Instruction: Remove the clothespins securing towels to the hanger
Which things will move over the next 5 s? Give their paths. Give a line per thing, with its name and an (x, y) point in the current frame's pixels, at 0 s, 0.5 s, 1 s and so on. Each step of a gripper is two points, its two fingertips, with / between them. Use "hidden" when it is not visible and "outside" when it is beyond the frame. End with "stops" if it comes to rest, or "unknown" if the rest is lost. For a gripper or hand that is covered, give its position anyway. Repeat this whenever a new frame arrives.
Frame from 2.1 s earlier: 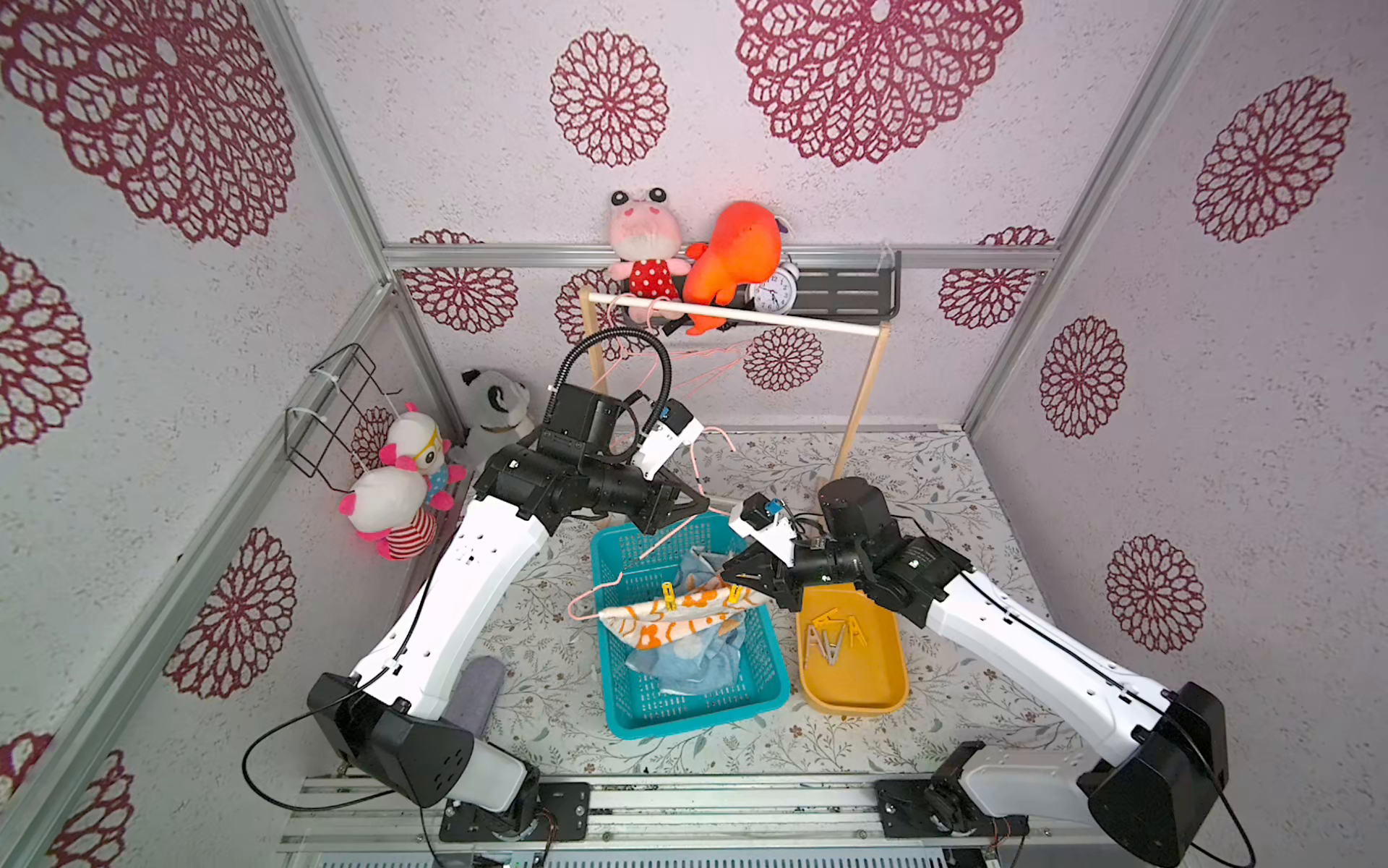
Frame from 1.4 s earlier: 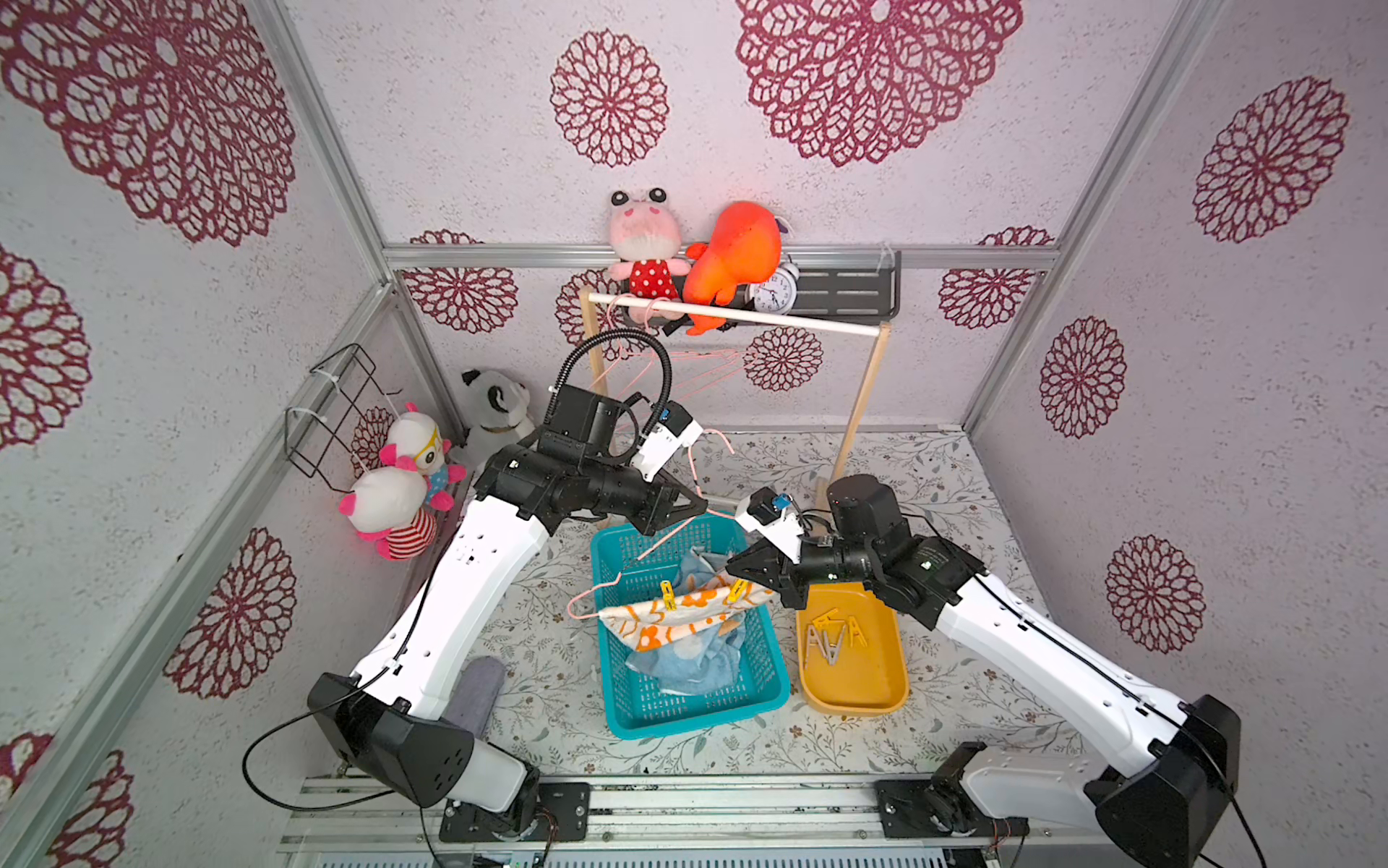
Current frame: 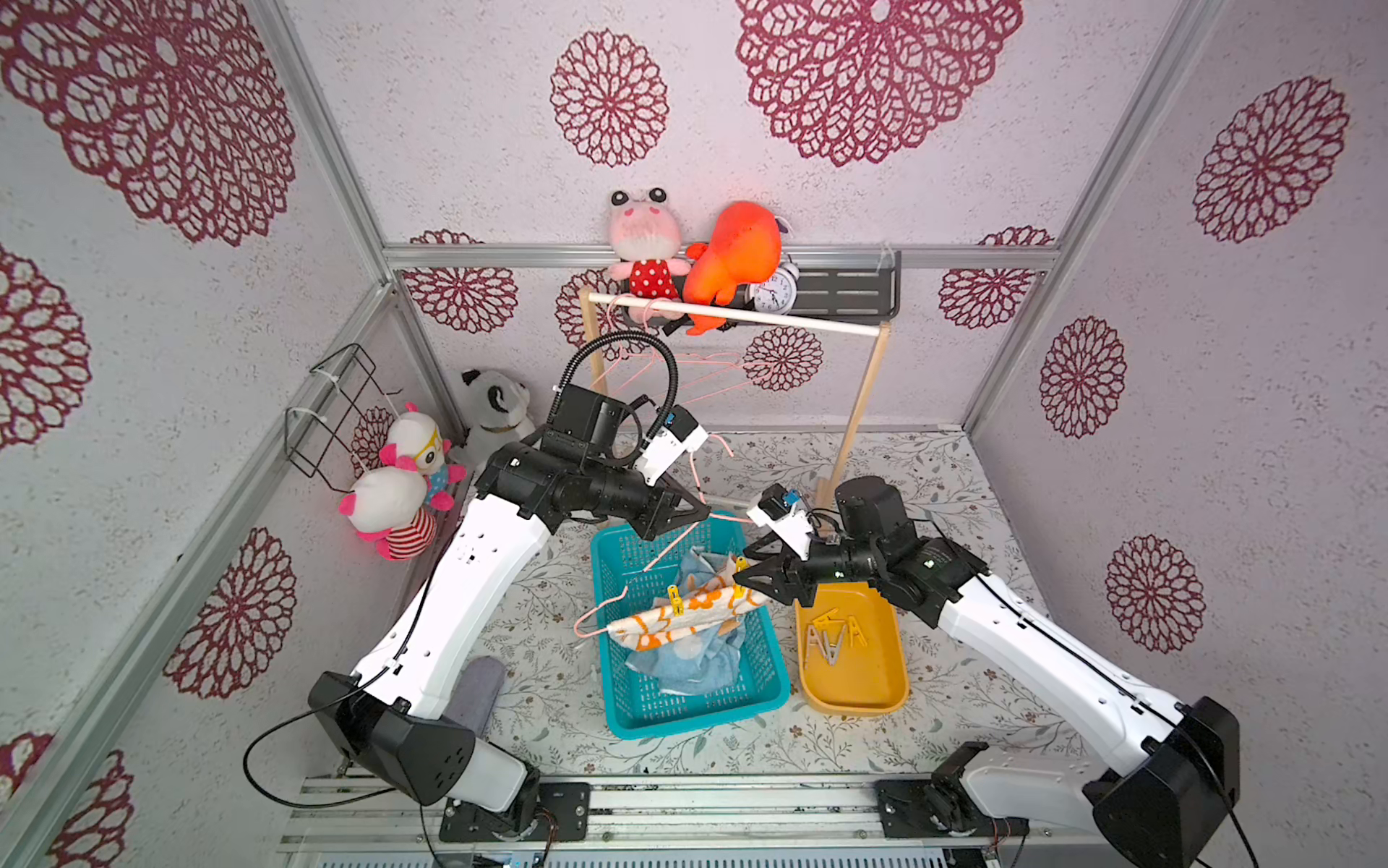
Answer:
robot's right gripper: (736, 577)/(745, 554) (743, 585)/(747, 575) (745, 587)/(750, 574) (737, 578)/(746, 558) (732, 576)/(737, 563) (737, 576)/(739, 570) (747, 568)/(752, 561) (743, 570)/(753, 561) (759, 563)/(769, 544) (768, 585)/(776, 560) (750, 593)/(756, 566)

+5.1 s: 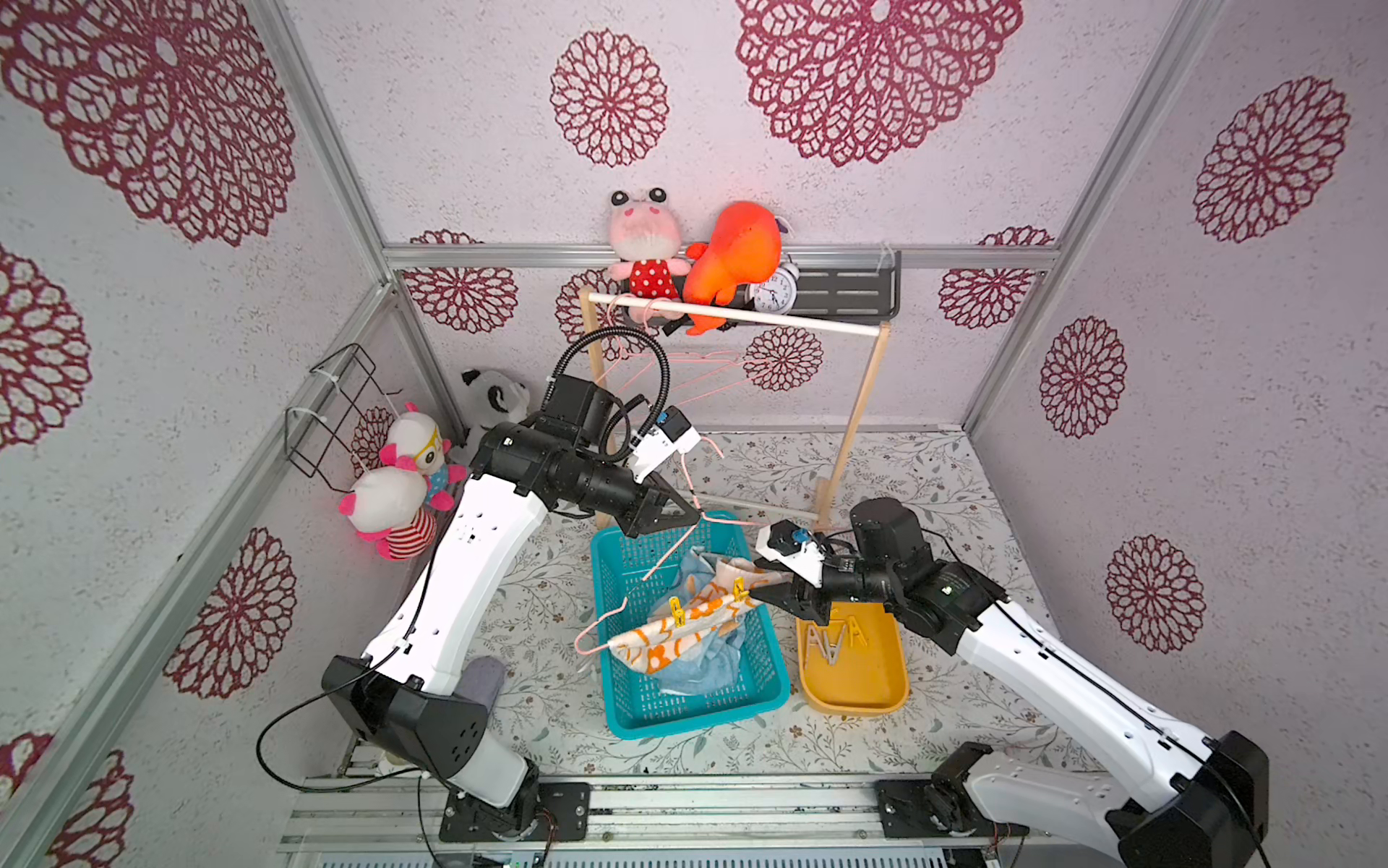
pink wire hanger: (694, 562) (705, 602) stops
yellow clothespin: (737, 592) (743, 634) (741, 637) stops
yellow clothespin: (677, 612) (682, 643) stops
robot's left gripper: (696, 518)/(696, 519) (698, 518)/(698, 518) (699, 517)/(699, 518) (692, 515)/(704, 524) (668, 538)/(686, 537) (680, 546)/(698, 539) (692, 559)/(710, 550) (686, 560)/(705, 552) (682, 573)/(701, 565) (694, 570)/(703, 564) (704, 562)/(707, 561)
robot's right gripper: (750, 593)/(755, 566) (748, 600)/(752, 572) (762, 571)/(773, 546) (765, 559)/(777, 540) (775, 574)/(787, 557) (773, 567)/(785, 552) stops

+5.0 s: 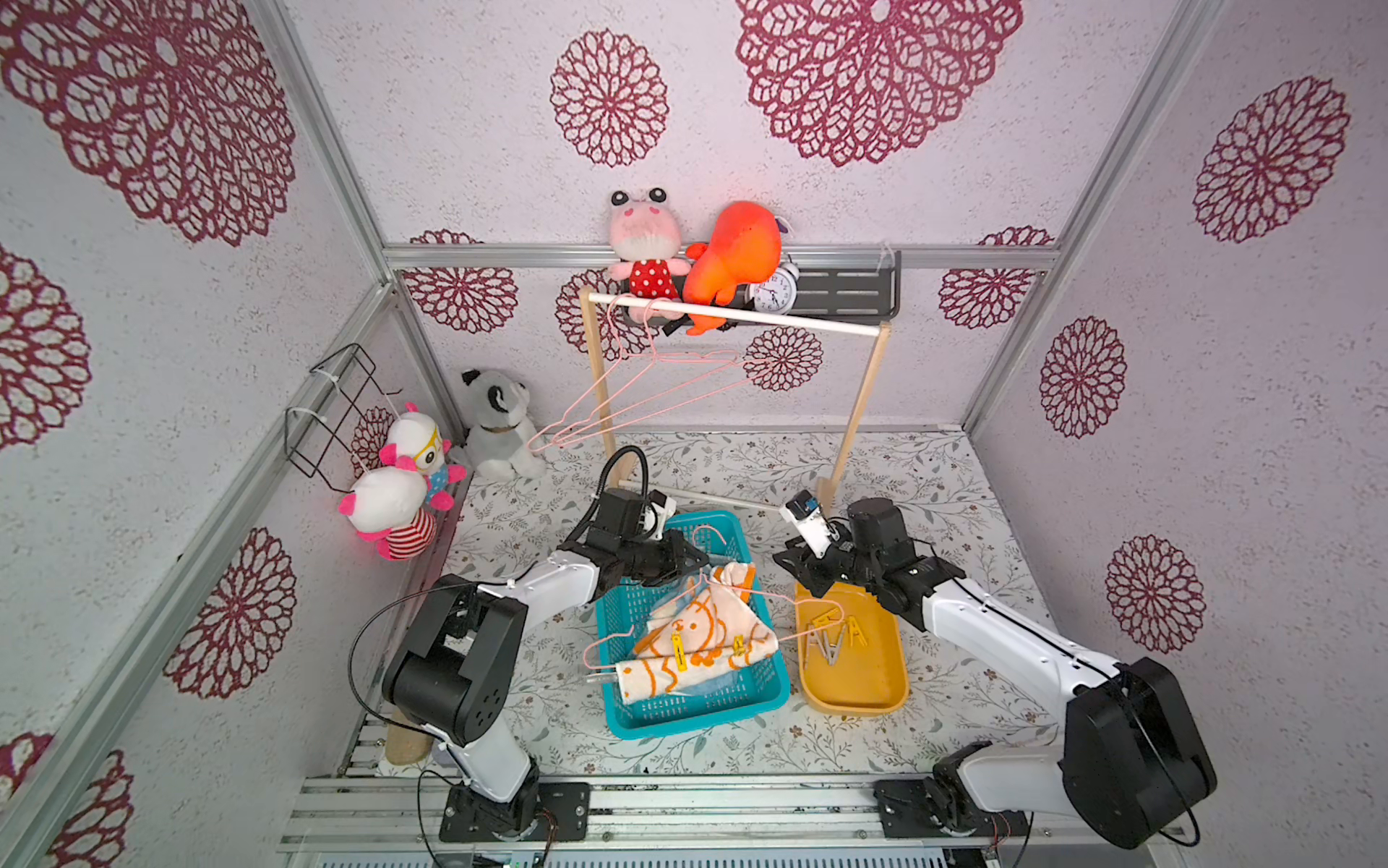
pink wire hanger: (707, 608) (703, 575) (681, 506) (685, 532) (683, 530) (681, 530) (682, 532) (683, 532) (682, 532) (679, 532) (668, 529)
white towel with orange flowers: (696, 640) (692, 636) (668, 592) (664, 605) stops
yellow clothespin: (737, 647) (735, 612) (709, 549) (705, 575) (712, 574) (717, 572) (721, 569) (724, 569) (728, 572) (731, 569) (789, 599)
yellow clothespin: (679, 651) (674, 616) (644, 547) (644, 569) (648, 573) (652, 577) (657, 578) (659, 578) (658, 581) (655, 579) (648, 573)
robot's left gripper: (704, 562)/(707, 561) (705, 516)/(707, 515) (686, 446)/(689, 446) (688, 473)/(691, 473) (687, 473)/(689, 473) (688, 473)/(691, 474) (688, 475)/(691, 476) (688, 473)/(691, 474) (686, 477)/(689, 477) (682, 477)/(685, 478) (667, 473)/(670, 474)
robot's right gripper: (776, 557)/(787, 546) (780, 553)/(792, 541) (769, 540)/(779, 521) (742, 561)/(750, 538) (720, 584)/(727, 555) (709, 583)/(716, 553) (706, 577)/(711, 555) (708, 571)/(709, 563) (711, 567)/(712, 562) (718, 550)/(719, 547) (776, 574)/(778, 571)

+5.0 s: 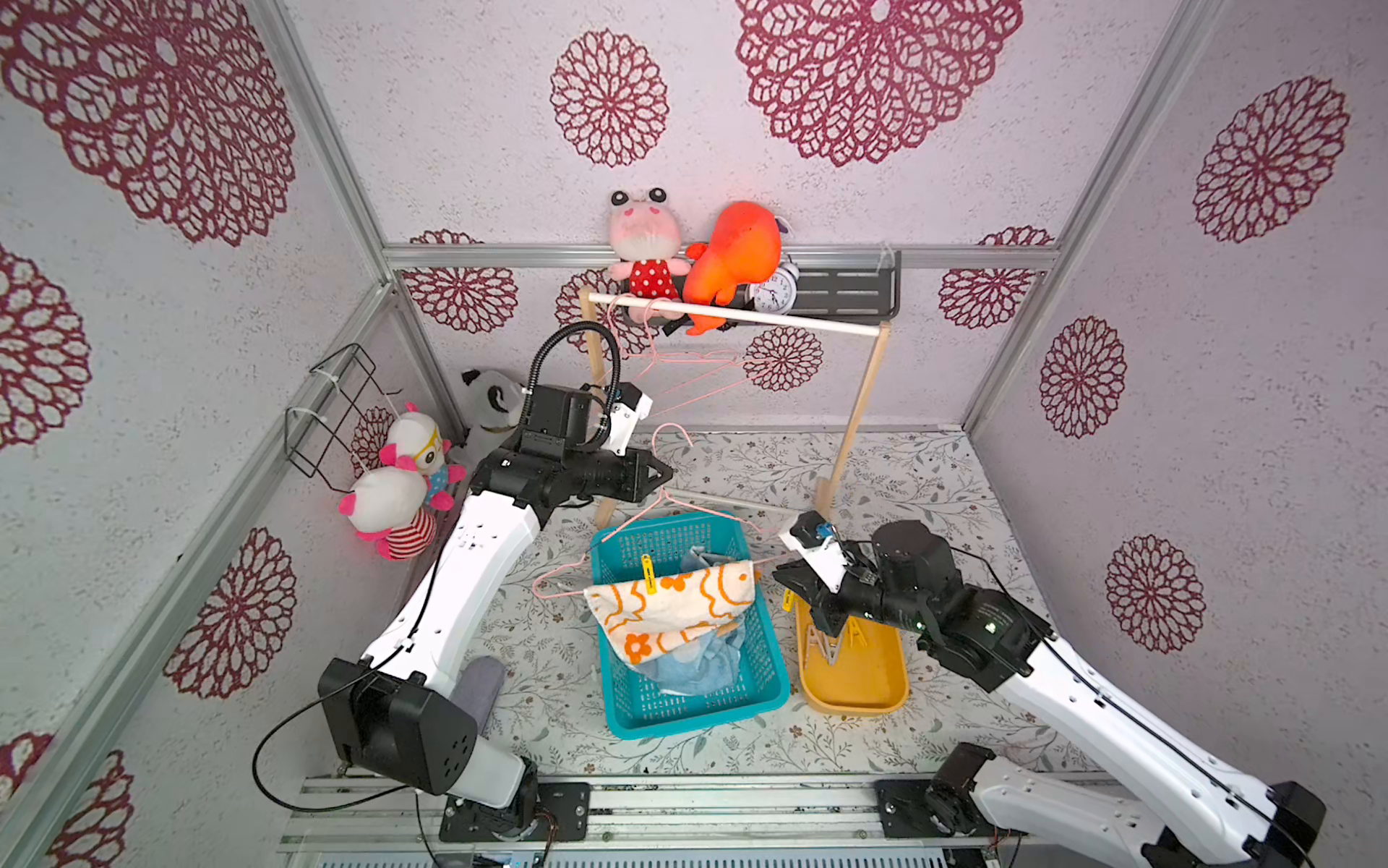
yellow clothespin: (789, 599) (841, 636) stops
robot's right gripper: (776, 574)/(778, 571) (835, 610)/(838, 610) (836, 607)/(856, 607) (823, 575)/(841, 570) (753, 570)/(766, 549) (676, 586)/(683, 563) (646, 583)/(650, 561) (640, 609)/(642, 587) (648, 615)/(653, 586) (648, 601)/(654, 566) (645, 597)/(649, 572)

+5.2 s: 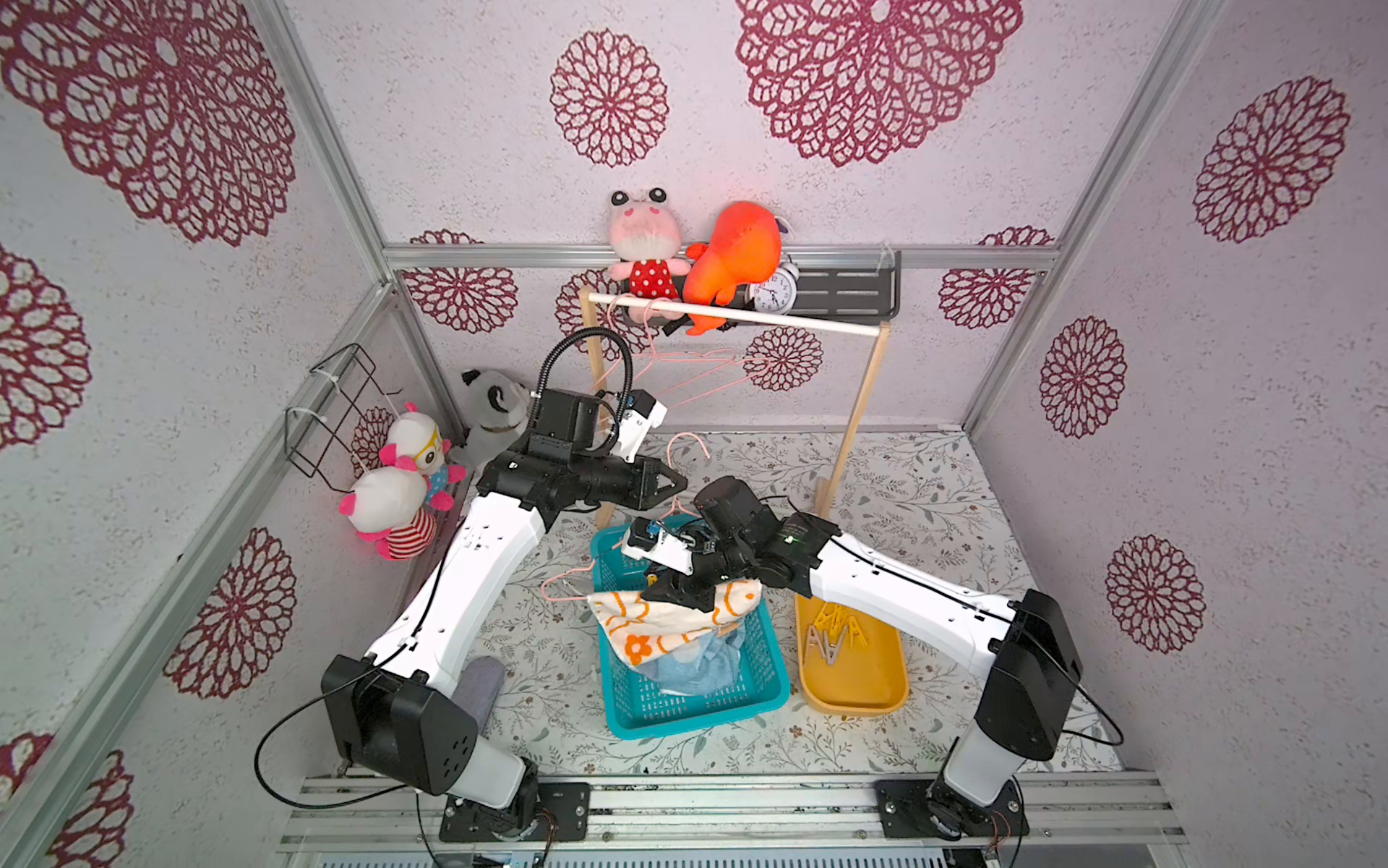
yellow clothespin: (653, 584) (657, 586) (665, 581) (723, 581) (806, 611) (844, 639) (856, 654) stops
robot's right gripper: (645, 595)/(648, 575) (646, 586)/(647, 579) (649, 570)/(650, 566) (699, 560)/(700, 556) (808, 588)/(811, 586) (842, 614)/(855, 613) (835, 609)/(859, 609) (787, 613)/(802, 602) (758, 591)/(769, 583) (746, 587)/(751, 583) (752, 578)/(752, 578)

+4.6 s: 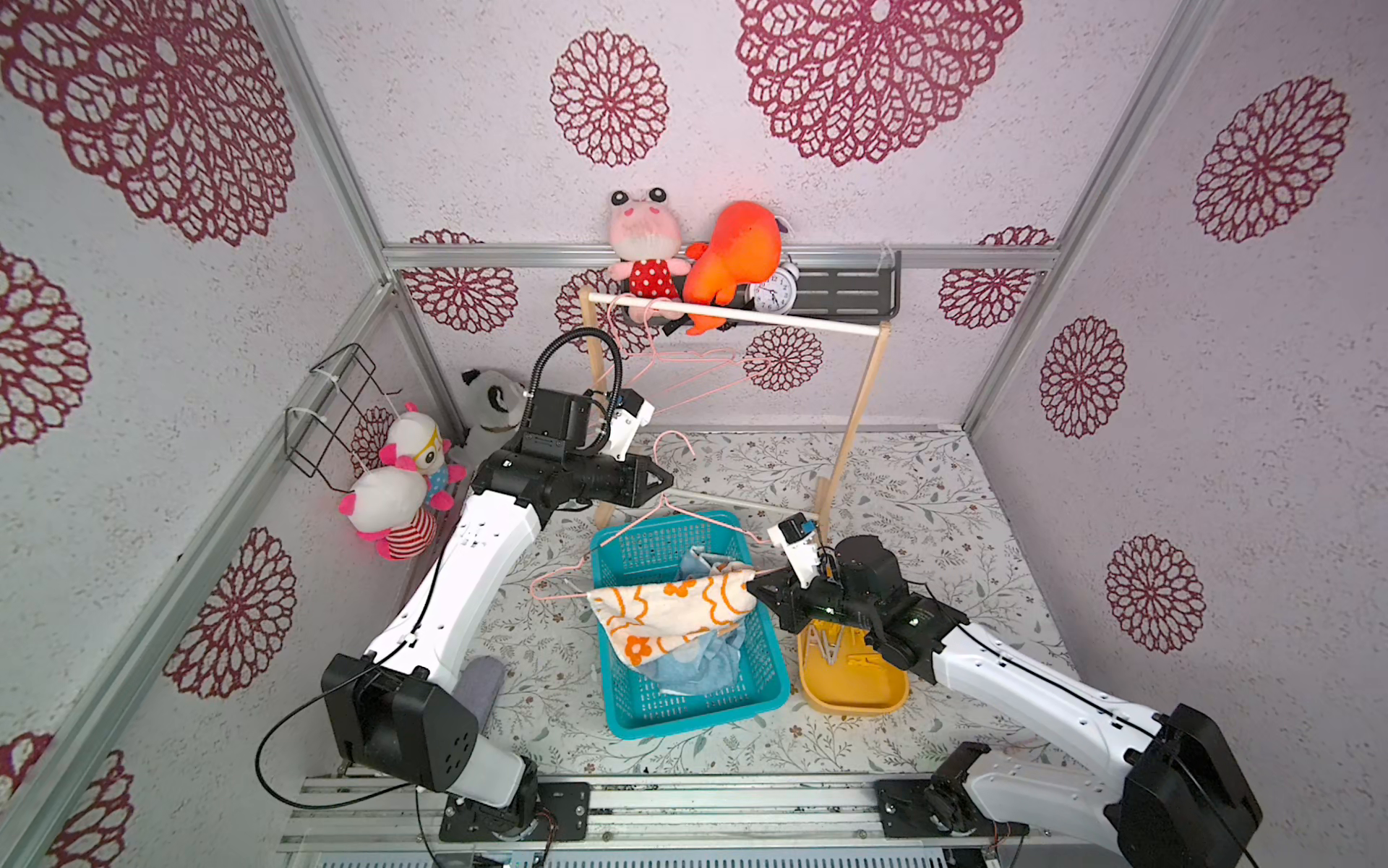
pink wire hanger: (670, 536) (664, 533) (646, 533) (622, 534) (601, 508) (597, 477) (622, 438) (679, 401) (722, 382) stops
white towel with orange flowers: (670, 614) (678, 600) (695, 565) (709, 516) (701, 644) (702, 655) (701, 649) stops
robot's left gripper: (668, 480)/(671, 481) (663, 477)/(666, 477) (649, 478)/(651, 478) (628, 477)/(631, 477) (608, 460)/(612, 460) (593, 433)/(597, 433) (612, 387)/(617, 388) (669, 351)/(673, 352) (720, 326)/(724, 327) (734, 337)/(738, 338) (712, 359)/(747, 367)
robot's right gripper: (747, 586)/(749, 585) (749, 572)/(749, 572) (725, 500)/(726, 499) (701, 438)/(701, 437) (702, 576)/(703, 575) (686, 635)/(687, 634) (671, 619)/(686, 604) (704, 606)/(730, 576) (758, 606)/(788, 581) (766, 603)/(796, 579) (772, 601)/(805, 578)

